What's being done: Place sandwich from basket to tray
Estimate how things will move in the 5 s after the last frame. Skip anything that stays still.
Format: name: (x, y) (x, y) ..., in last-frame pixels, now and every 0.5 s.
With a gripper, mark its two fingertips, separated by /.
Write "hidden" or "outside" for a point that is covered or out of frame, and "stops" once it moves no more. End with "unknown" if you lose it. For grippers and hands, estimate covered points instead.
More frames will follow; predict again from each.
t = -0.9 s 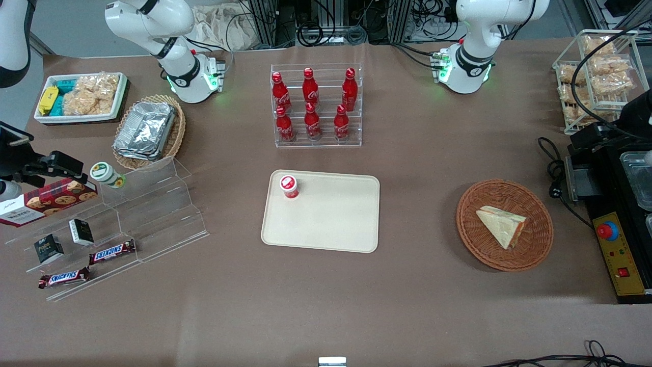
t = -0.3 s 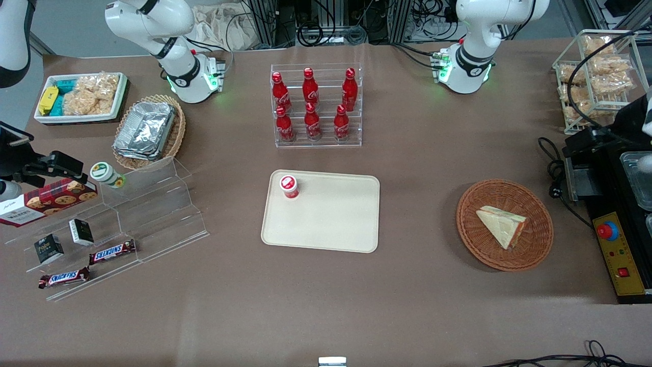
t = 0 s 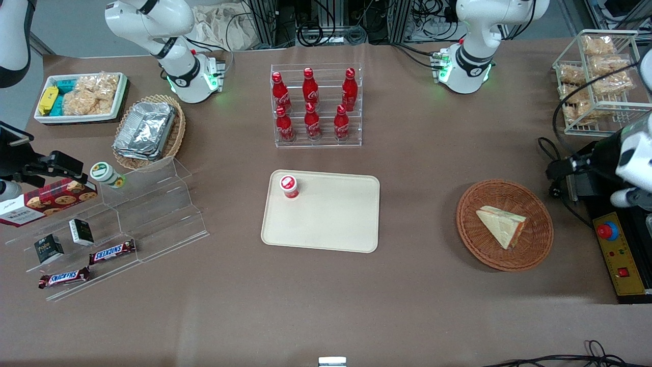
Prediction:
triangular wrapped sandwich: (501, 225) (501, 225) (501, 225) (501, 225) (517, 217) (536, 206) (511, 169) (445, 140) (373, 186) hidden hidden
gripper: (549, 183)/(584, 176) (522, 223)/(549, 213) (511, 238)/(534, 226) (507, 238)/(528, 226) (510, 235)/(518, 230) (537, 230)/(541, 229) (561, 159)/(567, 157) (444, 134)/(450, 132) (371, 194)/(376, 192) (359, 208)/(363, 207) (356, 212)/(367, 209)

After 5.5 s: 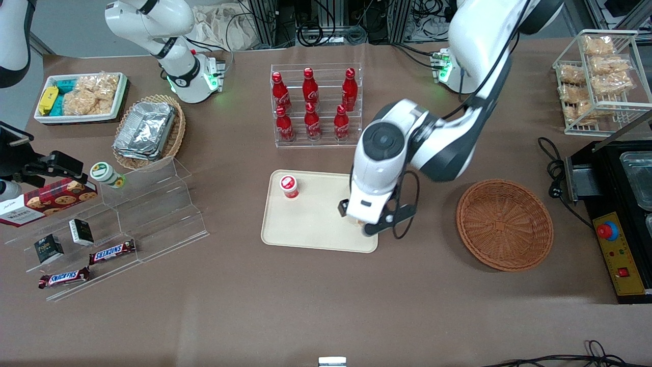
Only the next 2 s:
gripper: (352, 218)/(381, 205) (428, 201)/(458, 178) (503, 189)/(538, 170) (554, 174)/(597, 164) (577, 159)/(620, 153)

